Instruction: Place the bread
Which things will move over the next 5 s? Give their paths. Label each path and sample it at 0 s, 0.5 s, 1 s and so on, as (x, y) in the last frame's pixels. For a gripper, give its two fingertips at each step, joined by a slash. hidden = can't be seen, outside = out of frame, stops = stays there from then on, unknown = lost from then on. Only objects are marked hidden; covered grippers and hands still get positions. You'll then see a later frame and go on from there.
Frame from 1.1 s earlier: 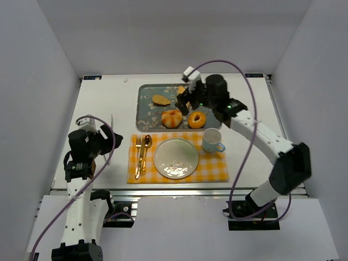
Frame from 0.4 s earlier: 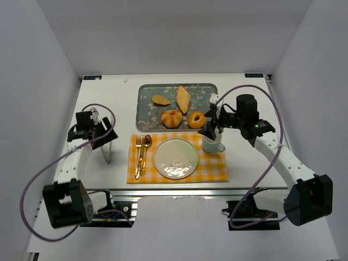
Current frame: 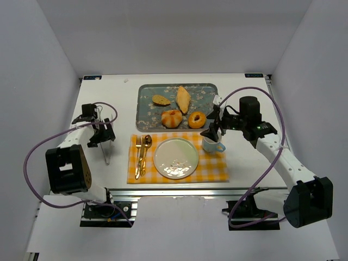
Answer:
metal tongs: (107, 138) (106, 137) (107, 134) (140, 115) (159, 99) (165, 97) (167, 101) (166, 103) (163, 108) (157, 126) (153, 149)
long pale bread: (183, 99) (183, 99) (183, 99) (183, 99) (183, 99) (183, 99) (182, 99) (184, 99) (185, 103) (182, 123) (178, 149)
robot's left gripper: (98, 145)/(112, 140) (102, 147)/(111, 145) (107, 143)/(110, 142) (142, 121)/(146, 120) (159, 105)/(164, 103) (159, 103)/(164, 101) (161, 110)/(166, 109) (164, 111)/(166, 110) (161, 113)/(163, 112) (152, 135)/(154, 135) (149, 160)/(151, 160)
robot's right gripper: (200, 133)/(207, 117) (202, 131)/(208, 116) (203, 130)/(210, 115) (204, 128)/(212, 114) (206, 129)/(214, 115) stops

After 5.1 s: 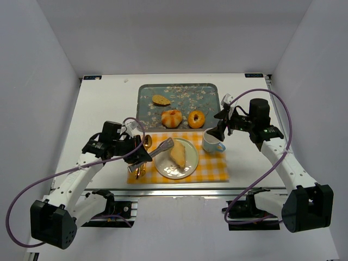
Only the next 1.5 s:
metal tongs: (153, 153) (146, 143) (113, 128) (110, 134)
robot's left gripper: (147, 161)/(152, 159) (143, 151)/(148, 149) (110, 132)/(112, 131) (102, 144)/(114, 142)

